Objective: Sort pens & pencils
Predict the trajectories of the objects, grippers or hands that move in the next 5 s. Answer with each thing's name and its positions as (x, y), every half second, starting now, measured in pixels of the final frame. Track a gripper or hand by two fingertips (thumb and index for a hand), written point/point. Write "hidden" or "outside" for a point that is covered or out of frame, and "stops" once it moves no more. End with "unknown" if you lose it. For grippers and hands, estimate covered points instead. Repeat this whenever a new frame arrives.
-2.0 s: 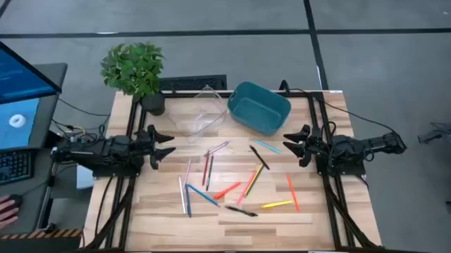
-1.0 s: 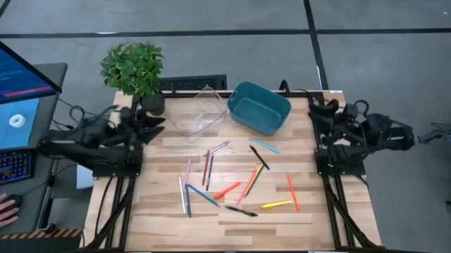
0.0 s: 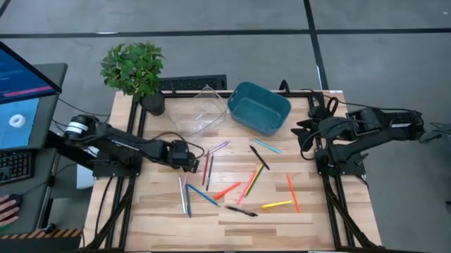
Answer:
light pink pencil: (187, 174) (186, 173) (184, 170) (194, 150) (198, 119) (197, 109) (198, 118) (201, 124) stops
white pen: (182, 195) (175, 196) (147, 200) stops
human hand: (0, 195)/(9, 196) (0, 195)/(9, 196) outside outside outside outside outside outside (0, 209)/(11, 208) (0, 206)/(12, 206) (0, 204)/(13, 204)
robot's left gripper: (182, 163)/(191, 165) (183, 169)/(187, 171) (188, 169)/(188, 170) (215, 152)/(215, 152) (202, 106)/(202, 106) (200, 105)/(200, 105) (200, 116)/(201, 116) (201, 115)/(205, 118) (203, 107)/(209, 114) (199, 166)/(204, 173) (164, 194)/(171, 199)

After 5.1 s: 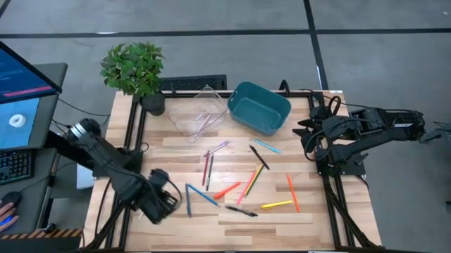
white pen: (149, 201) (149, 201) (149, 201) (150, 202) (190, 171) (217, 132) (236, 133) (237, 129) stops
human hand: (0, 203)/(13, 203) (0, 203)/(13, 204) (0, 203)/(13, 204) (0, 228)/(3, 225) outside outside outside outside outside outside outside
robot's left gripper: (156, 191)/(163, 196) (149, 190)/(156, 193) (150, 193)/(155, 196) (160, 194)/(160, 194) (195, 157)/(195, 157) (220, 127)/(220, 127) (237, 129)/(237, 129) (237, 124)/(237, 124) (238, 123)/(238, 123) (237, 121)/(237, 121) (228, 120)/(228, 120)
robot's right gripper: (293, 131)/(298, 123) (292, 132)/(298, 124) (292, 132)/(298, 124) (292, 132)/(298, 124) (280, 130)/(284, 123) (249, 141)/(250, 131) (236, 139)/(238, 129) (237, 140)/(238, 130) (234, 139)/(234, 124) (231, 132)/(231, 130) (250, 104)/(250, 102)

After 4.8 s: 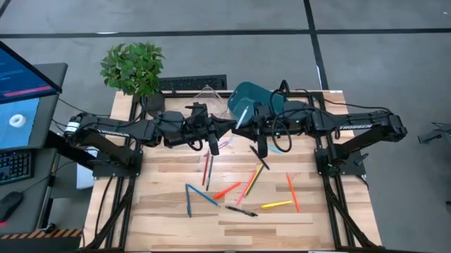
white pen: (237, 126) hidden (256, 110) (257, 113) stops
bright blue pen: (203, 195) (203, 195) (203, 195) (203, 195) (203, 195) (203, 195) (203, 195) (203, 195) (206, 194) (218, 160) (235, 132)
red-orange pen: (227, 190) (227, 190) (227, 190) (227, 190) (227, 190) (227, 190) (227, 190) (227, 190) (234, 176) (236, 173) (236, 173)
robot's left gripper: (237, 122)/(237, 122) (223, 121)/(223, 121) (221, 124)/(221, 124) (221, 126)/(221, 126) (213, 136)/(213, 136) (194, 172)/(196, 180) (202, 190)/(200, 201) (201, 190)/(199, 196) (202, 193)/(202, 193) (220, 163)/(220, 163) (234, 125)/(234, 125)
robot's right gripper: (234, 129)/(234, 128) (261, 95)/(262, 94) (260, 111)/(260, 110) (260, 115)/(261, 113) (260, 109)/(265, 101) (273, 95)/(281, 86) (277, 100)/(284, 91) (277, 101)/(284, 91) (277, 101)/(284, 91) (276, 98)/(282, 88) (263, 105)/(264, 93)

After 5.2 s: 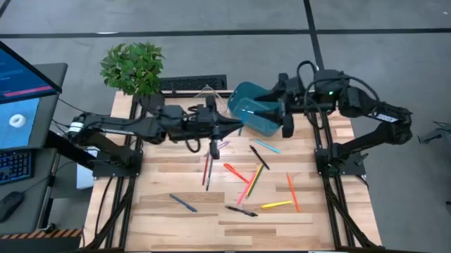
bright blue pen: (242, 122) (243, 114) (245, 112) (253, 99) (260, 92) (255, 113) (257, 117) stops
robot's left gripper: (244, 123)/(244, 123) (244, 115)/(244, 115) (246, 116)/(246, 116) (242, 118)/(243, 119) (236, 134)/(236, 134) (234, 136)/(234, 136) (234, 137)/(234, 137) (232, 140)/(232, 140) (194, 170)/(194, 171) (183, 190)/(181, 201) (183, 191)/(181, 202)
robot's right gripper: (253, 113)/(253, 99) (244, 114)/(243, 100) (240, 113)/(240, 107) (251, 89)/(251, 88) (259, 93)/(260, 93) (258, 110)/(258, 110) (257, 113)/(259, 111) (256, 115)/(260, 110) (258, 92)/(264, 84) (267, 91)/(273, 84) (267, 94)/(272, 87)

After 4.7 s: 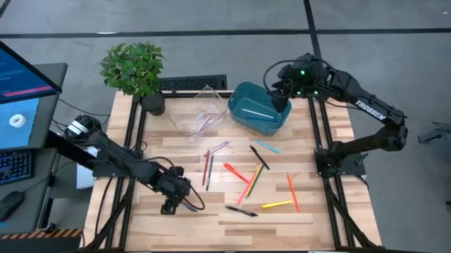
dark blue mechanical pencil: (183, 203) (183, 203) (183, 203) (183, 203) (187, 198) (195, 184) (204, 170) (208, 143) (209, 137) stops
robot's left gripper: (182, 191)/(180, 202) (182, 191)/(180, 202) (183, 191)/(180, 201) (183, 192)/(179, 203) (181, 196)/(179, 202) (184, 199)/(183, 199) (203, 169)/(203, 169) (209, 140)/(210, 140) stops
robot's right gripper: (267, 94)/(273, 86) (267, 95)/(273, 88) (268, 95)/(273, 88) (268, 95)/(273, 89) (268, 96)/(273, 89) (268, 96)/(273, 90) (266, 99)/(270, 92) (257, 96)/(262, 91) (265, 103)/(270, 97) (259, 100)/(264, 95) (269, 89)/(274, 83)

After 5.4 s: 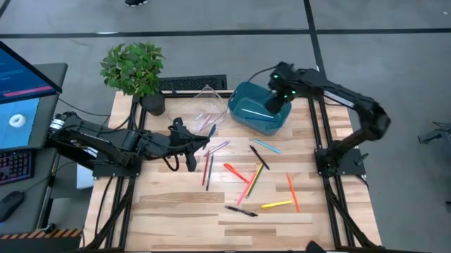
dark blue mechanical pencil: (209, 137) (205, 127) (201, 118) (197, 108) (199, 116) (199, 121) stops
robot's left gripper: (209, 139)/(210, 140) (209, 139)/(210, 139) (210, 121)/(210, 121) (200, 106)/(201, 107) (196, 114)/(197, 115) (197, 115)/(203, 120) (203, 145)/(209, 151) (200, 158)/(207, 163) (202, 157)/(209, 162) (202, 160)/(209, 164) (206, 163)/(207, 164)
robot's right gripper: (272, 104)/(278, 99) (262, 97)/(266, 91) (266, 101)/(269, 94) (267, 102)/(270, 96) (267, 104)/(270, 98) (267, 107)/(269, 101) (268, 110)/(271, 104) (268, 110)/(271, 104) (268, 115)/(271, 108) stops

